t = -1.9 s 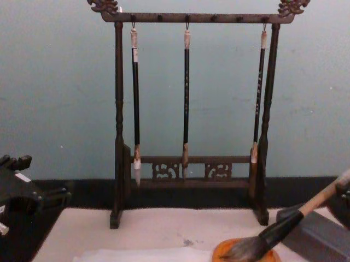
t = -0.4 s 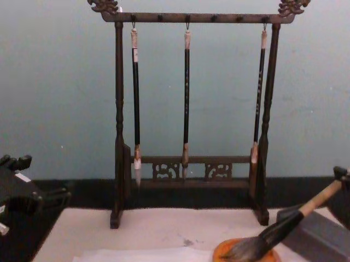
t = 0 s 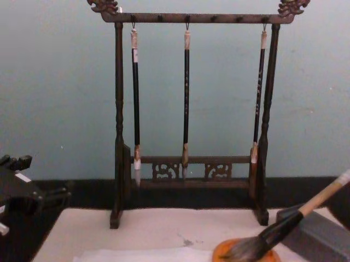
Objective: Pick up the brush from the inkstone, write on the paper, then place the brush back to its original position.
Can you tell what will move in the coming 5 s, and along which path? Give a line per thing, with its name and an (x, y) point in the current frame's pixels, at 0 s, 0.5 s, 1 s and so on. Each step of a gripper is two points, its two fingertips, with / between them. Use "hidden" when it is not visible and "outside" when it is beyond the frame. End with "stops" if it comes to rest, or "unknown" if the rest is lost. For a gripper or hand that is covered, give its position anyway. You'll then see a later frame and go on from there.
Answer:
large wooden-handled calligraphy brush: (283, 224) (283, 224) (283, 224) (283, 224) (283, 224) (283, 223) (283, 219) (283, 197) (284, 178) (253, 156) (222, 166)
robot's right gripper: outside outside (341, 163)/outside (327, 158)/(341, 192) (328, 162)/(339, 189) (332, 171)/(337, 182) (333, 170)/(336, 176) (332, 143)/(335, 149) (330, 100)/(333, 105) (259, 66)/(264, 66) (204, 80)/(210, 77)

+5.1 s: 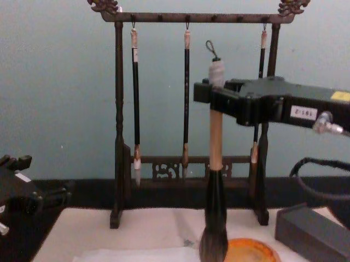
large wooden-handled calligraphy brush: (215, 169) (208, 191) (228, 202) (236, 195) (230, 187) (232, 192) (234, 197) (224, 194) (204, 193) (197, 196) (213, 191)
robot's right gripper: (198, 87)/(204, 83) (189, 113)/(195, 109) (210, 128)/(216, 125) (226, 119)/(232, 116) (198, 102)/(204, 99) (183, 123)/(189, 120) (215, 129)/(221, 126) (215, 113)/(221, 110) (184, 115)/(191, 111) (179, 116)/(186, 113) (197, 111)/(204, 108)

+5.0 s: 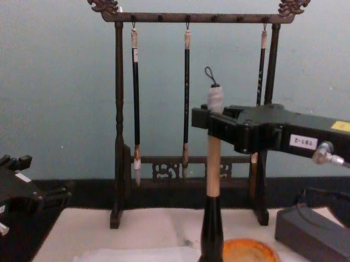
large wooden-handled calligraphy brush: (213, 191) (249, 175) (279, 159) (291, 180) (288, 206) (285, 218) (283, 221) (282, 222) stops
robot's right gripper: (197, 111)/(204, 108) (245, 93)/(251, 91) (299, 78)/(304, 81) (342, 118)/(344, 125) (341, 158)/(343, 165) (338, 172)/(340, 179) (336, 176)/(338, 182) (334, 174)/(336, 181) (331, 169)/(336, 185) (329, 161)/(339, 194) (328, 159)/(340, 196)

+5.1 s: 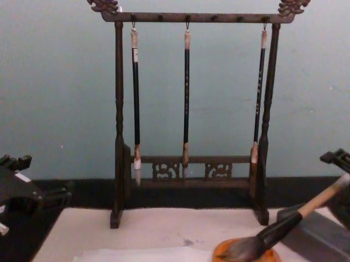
robot's right gripper: (329, 157)/(341, 194) outside (328, 166)/outside (325, 175)/outside stops

